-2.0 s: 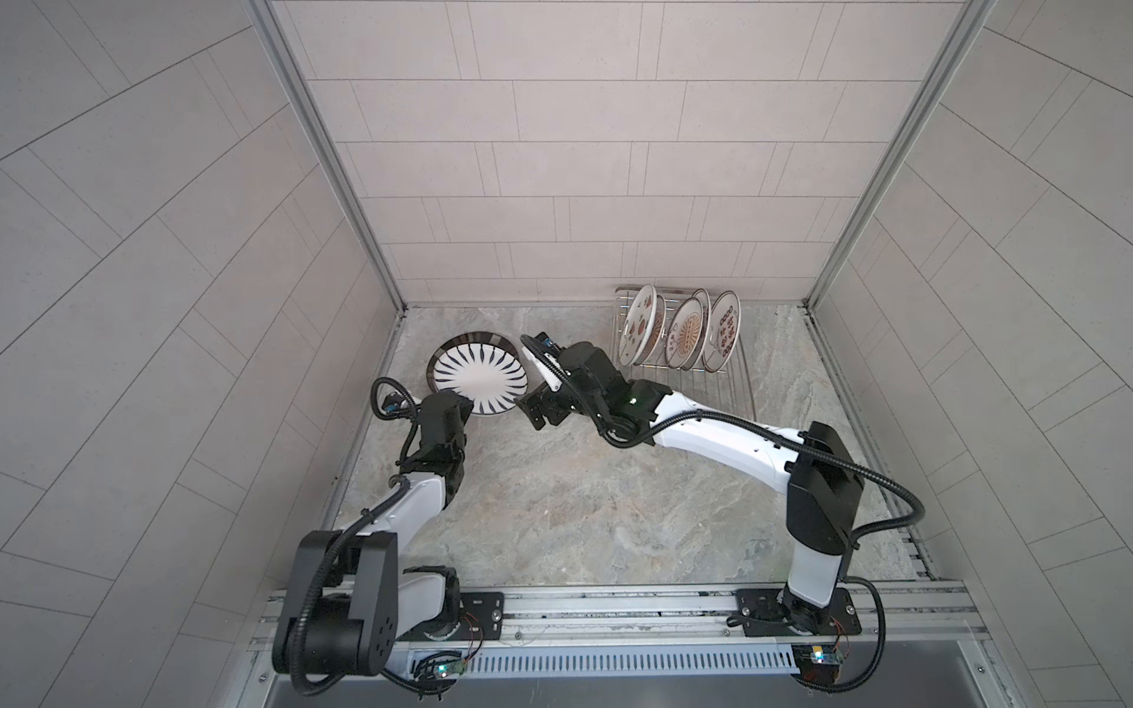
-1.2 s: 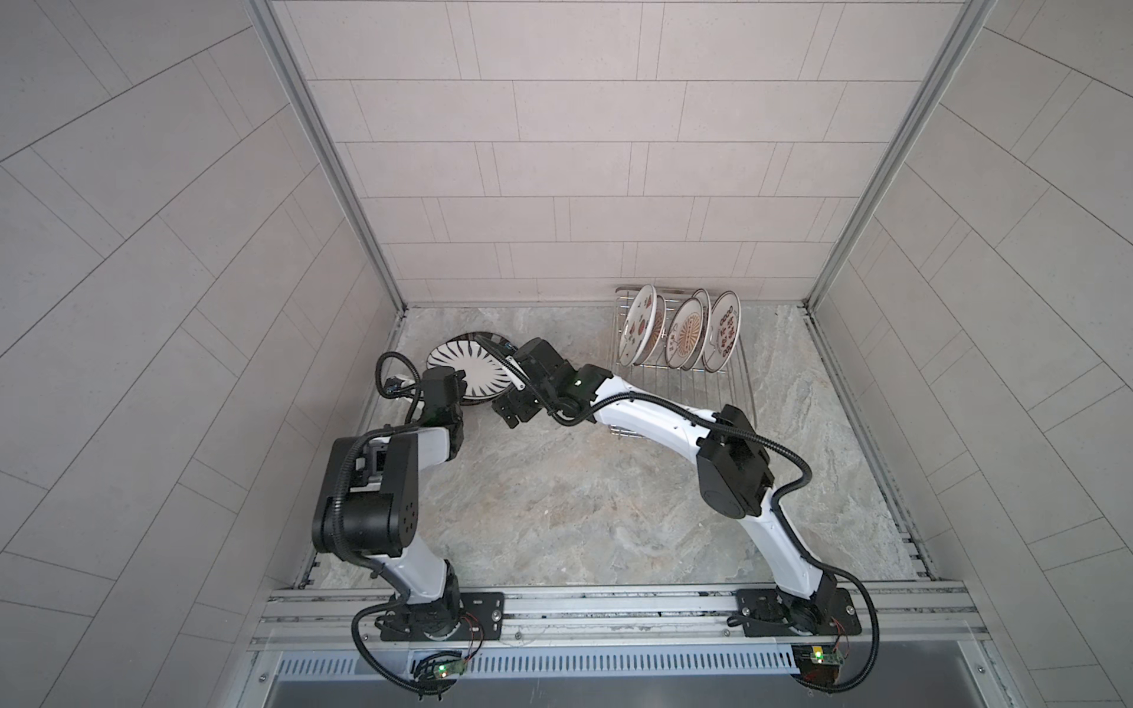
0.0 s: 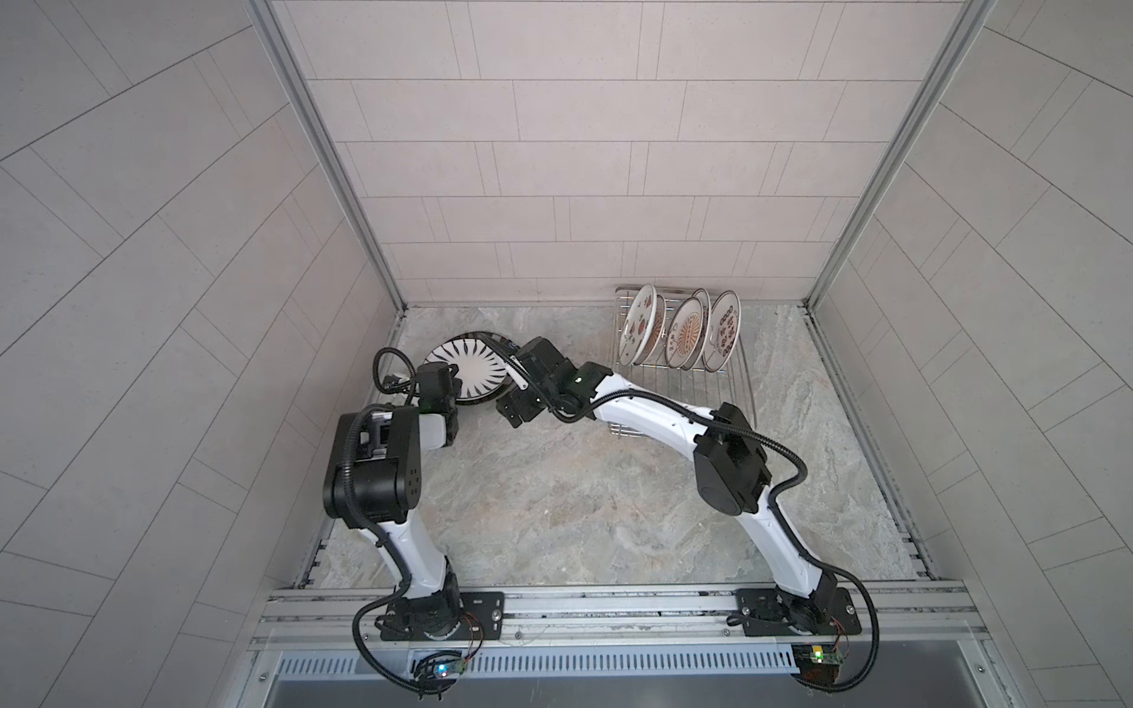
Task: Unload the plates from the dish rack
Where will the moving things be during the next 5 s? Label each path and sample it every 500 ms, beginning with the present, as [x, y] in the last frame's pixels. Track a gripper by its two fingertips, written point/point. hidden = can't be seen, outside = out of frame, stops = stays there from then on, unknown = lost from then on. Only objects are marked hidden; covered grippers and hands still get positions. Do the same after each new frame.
left gripper: [451, 368]/[453, 379] [457, 361]/[457, 381] [460, 358]/[464, 381] [464, 344]/[476, 363] [499, 343]/[513, 365] [557, 359]/[558, 385] [594, 370]/[591, 398] [603, 370]/[598, 398] [601, 370]/[598, 398] [596, 372]/[594, 400] [591, 374]/[589, 403]
right gripper: [498, 405]/[515, 428] [506, 411]/[524, 435] [508, 404]/[526, 428] [523, 391]/[542, 419] [566, 363]/[580, 396] [628, 325]/[632, 355] [639, 303]/[641, 332] [631, 301]/[636, 326] [629, 312]/[634, 321] stops

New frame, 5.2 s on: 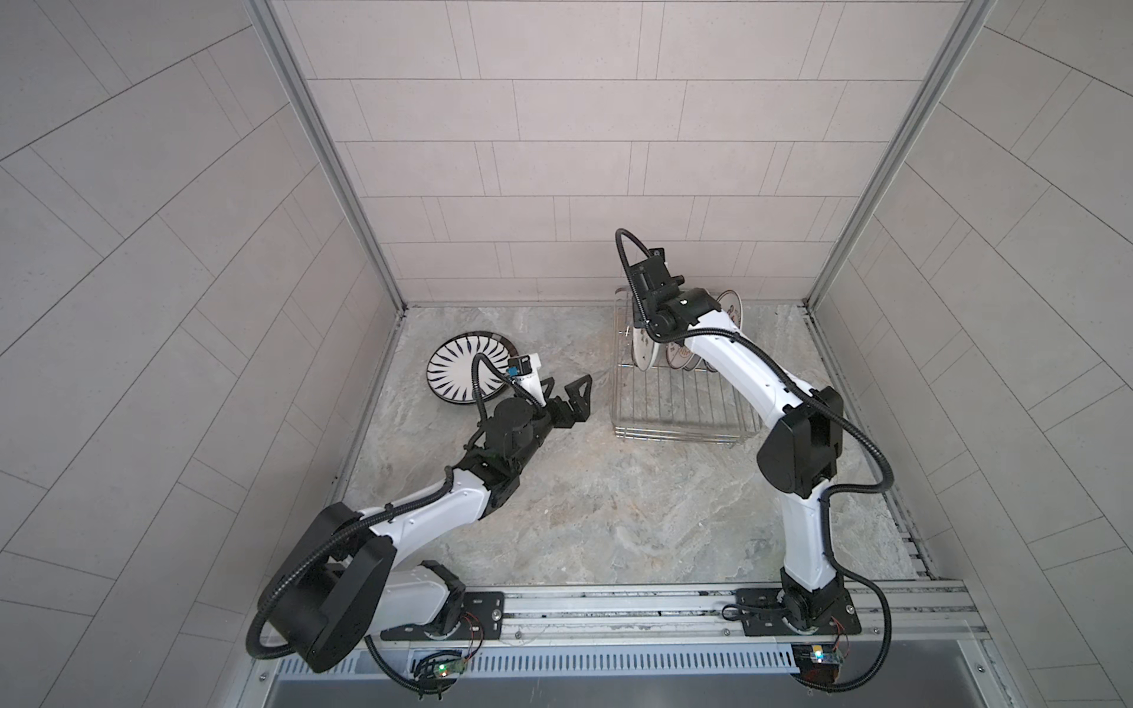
white plate with watermelon pattern: [643, 327] [657, 344] [669, 363] [644, 381] [629, 385] [614, 391] [613, 395] [598, 396] [565, 394] [506, 379] [469, 384]
left gripper: [589, 375]/[588, 404] [587, 382]/[583, 410] [584, 389]/[577, 418] [591, 396]/[582, 425] [593, 398]/[585, 416] [588, 396]/[582, 407] [585, 398]/[582, 406] [571, 400]/[570, 407] [541, 402]/[542, 409] [485, 393]/[489, 400] [452, 400]/[453, 407]
right gripper: [639, 313]/[644, 319] [665, 327]/[670, 334] [690, 343]/[696, 352] [669, 363]/[674, 370] [653, 367]/[658, 374] [637, 372]/[643, 379] [633, 374]/[641, 385] [634, 371]/[647, 390] [632, 367]/[648, 396] [586, 377]/[605, 409] [545, 388]/[565, 416]

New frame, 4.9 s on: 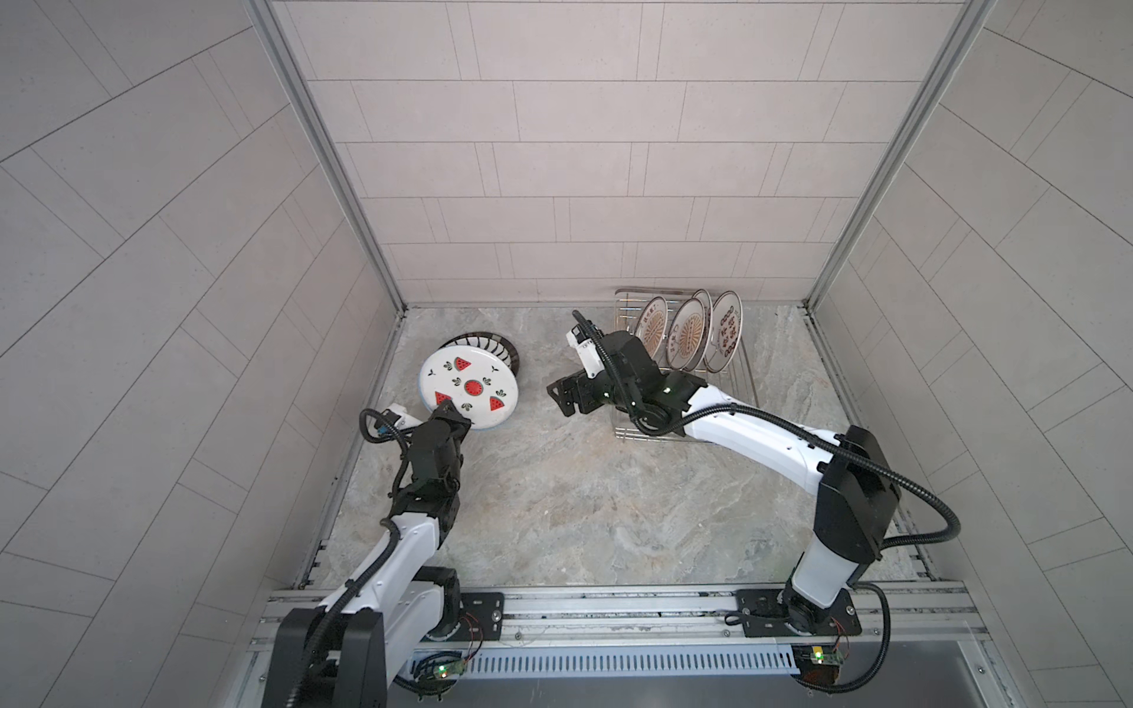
left gripper: [451, 402]/[453, 409] [453, 388]/[455, 395] [452, 374]/[454, 383] [458, 367]/[459, 376] [461, 366]/[463, 375] [464, 367]/[466, 375] [466, 368]/[467, 377] [467, 366]/[467, 382] [465, 363]/[467, 383] [472, 352]/[480, 376] [497, 339]/[510, 368]
right gripper: [547, 388]/[566, 416] [535, 391]/[552, 419] [530, 390]/[545, 416] [531, 393]/[547, 419] [533, 392]/[548, 419] [535, 391]/[549, 419] [535, 391]/[549, 418] [538, 393]/[551, 421] [542, 394]/[556, 423] [574, 388]/[588, 422] [636, 377]/[644, 419]

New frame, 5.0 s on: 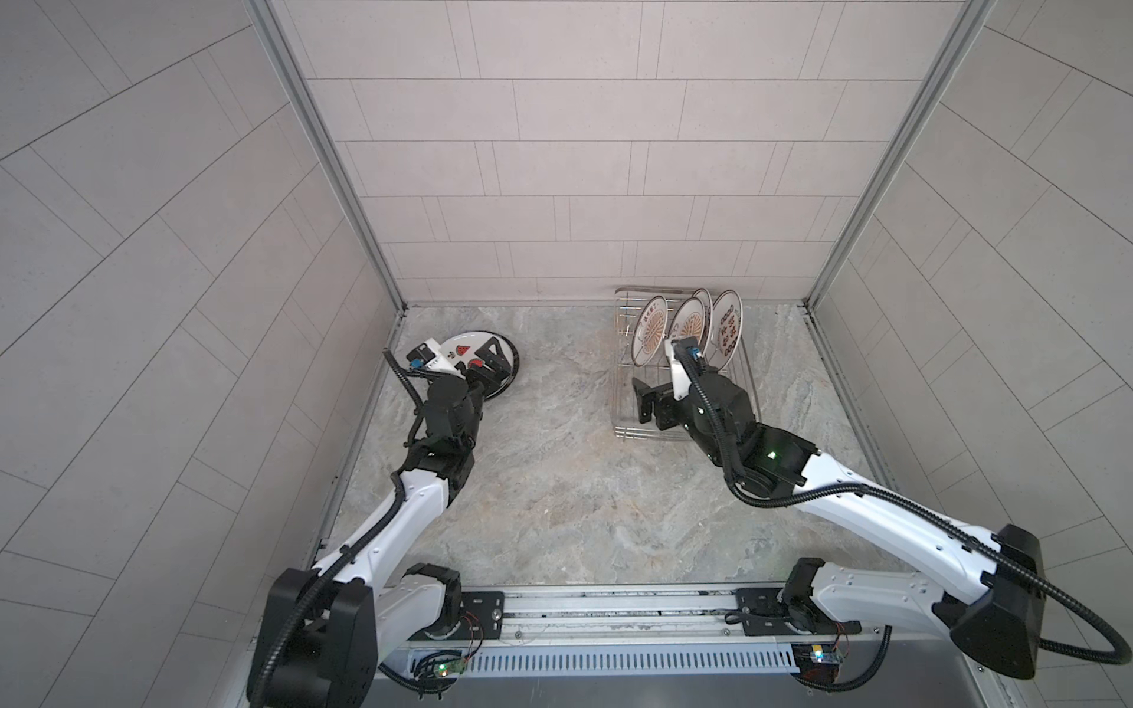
white plate with red Chinese characters: [697, 329] [697, 329] [697, 329] [697, 329] [697, 329] [697, 329] [696, 329] [696, 327] [700, 334] [695, 345] [685, 360]
left gripper: [492, 338]/[506, 366] [560, 356]/[564, 386] [614, 374]/[612, 405] [643, 391]/[636, 419] [646, 391]/[639, 419] [648, 391]/[641, 421] [646, 393]/[639, 423] [643, 395]/[636, 425] [639, 395]/[632, 425] [627, 397]/[620, 427] [611, 401]/[602, 430]
right gripper: [632, 379]/[641, 421] [690, 357]/[688, 390] [704, 317]/[701, 349] [694, 312]/[695, 337] [689, 313]/[696, 333] [692, 320]/[697, 327] [689, 319]/[694, 326] [687, 315]/[692, 322] [696, 321]/[701, 328] [702, 337]/[708, 344] [707, 358]/[712, 366]

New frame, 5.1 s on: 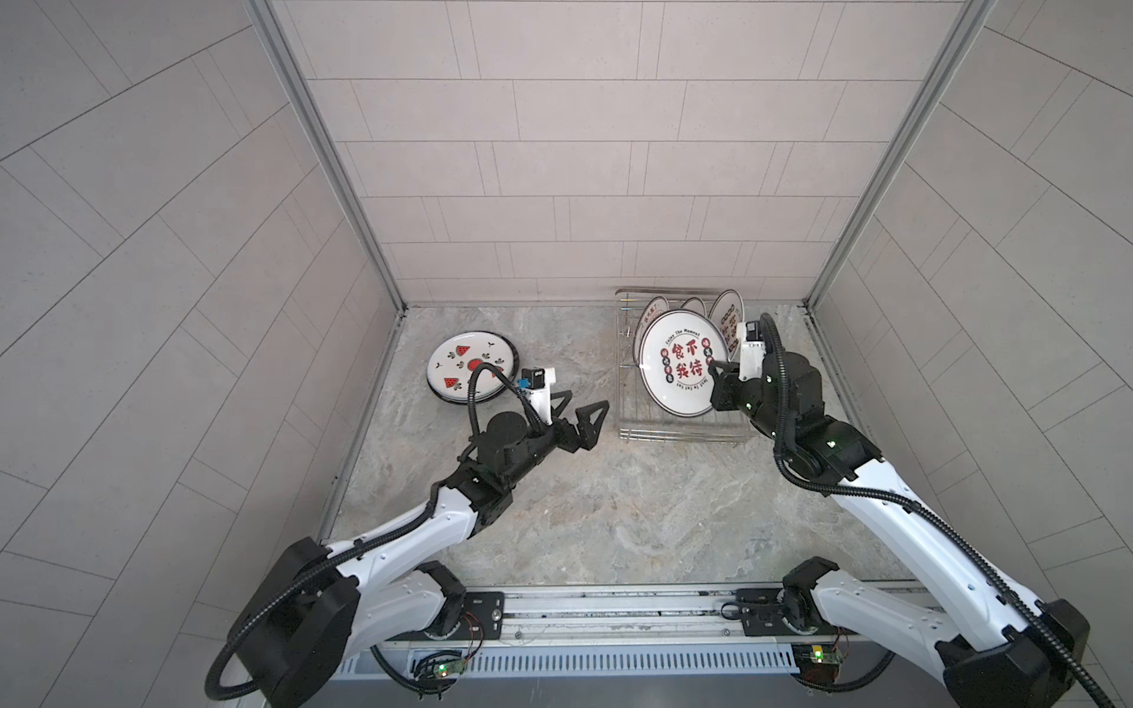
white plate with red Chinese characters: [683, 363] [643, 374] [624, 378] [617, 377] [614, 377] [610, 380] [593, 381] [563, 389] [536, 411] [541, 411] [554, 406]
left gripper: [607, 402]/[598, 430] [605, 406]/[594, 433] [594, 403]/[586, 426] [589, 398]/[583, 414] [588, 395]/[584, 404] [582, 396]/[578, 405] [567, 398]/[564, 407] [538, 408]/[537, 416] [513, 430]/[514, 438] [520, 429]/[521, 436] [534, 421]/[536, 428]
right gripper: [708, 363]/[713, 370] [670, 370]/[675, 377] [652, 371]/[658, 378] [646, 369]/[652, 376] [643, 368]/[650, 377] [637, 380]/[654, 405] [638, 391]/[656, 423] [619, 401]/[640, 435] [587, 416]/[611, 447] stops

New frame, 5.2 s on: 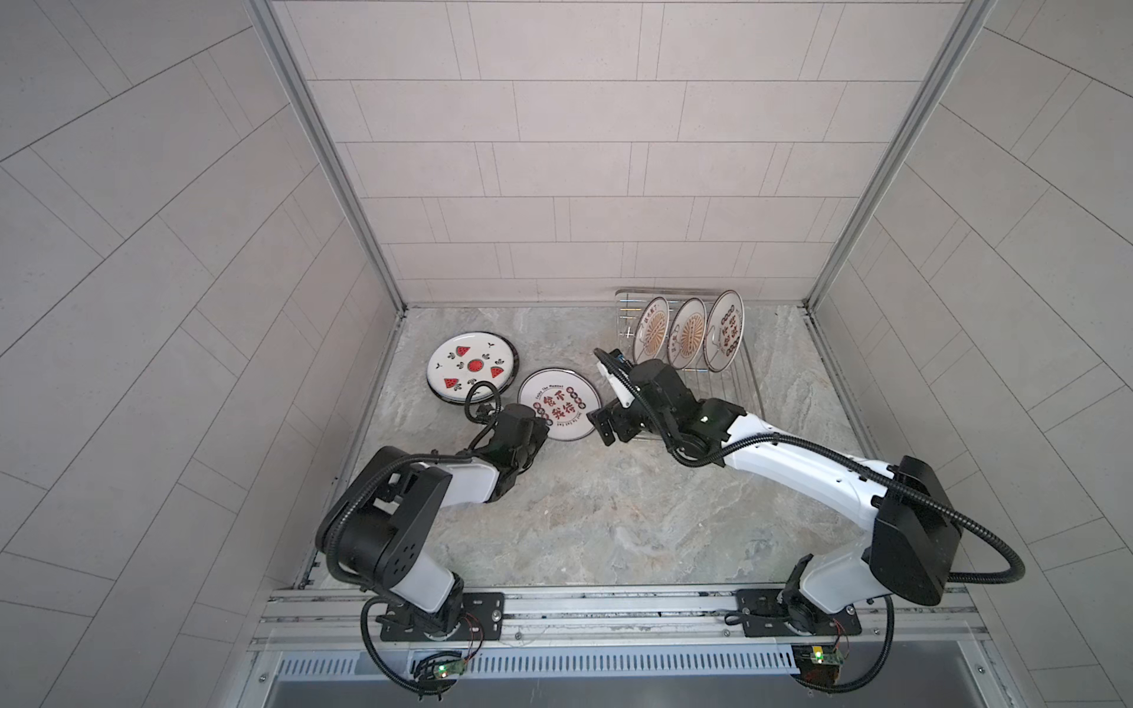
left gripper: [540, 418]/[542, 425] [548, 410]/[549, 418] [542, 405]/[547, 418] [540, 399]/[548, 418] [545, 391]/[555, 414] [563, 387]/[570, 416] [600, 391]/[597, 425] [607, 391]/[602, 423] stops
right gripper: [588, 414]/[607, 444] [593, 417]/[612, 446] [597, 415]/[616, 444] [617, 398]/[632, 429] [647, 375]/[656, 408] [679, 348]/[681, 381] [712, 317]/[705, 347] [717, 312]/[712, 342] [717, 315]/[719, 340] stops

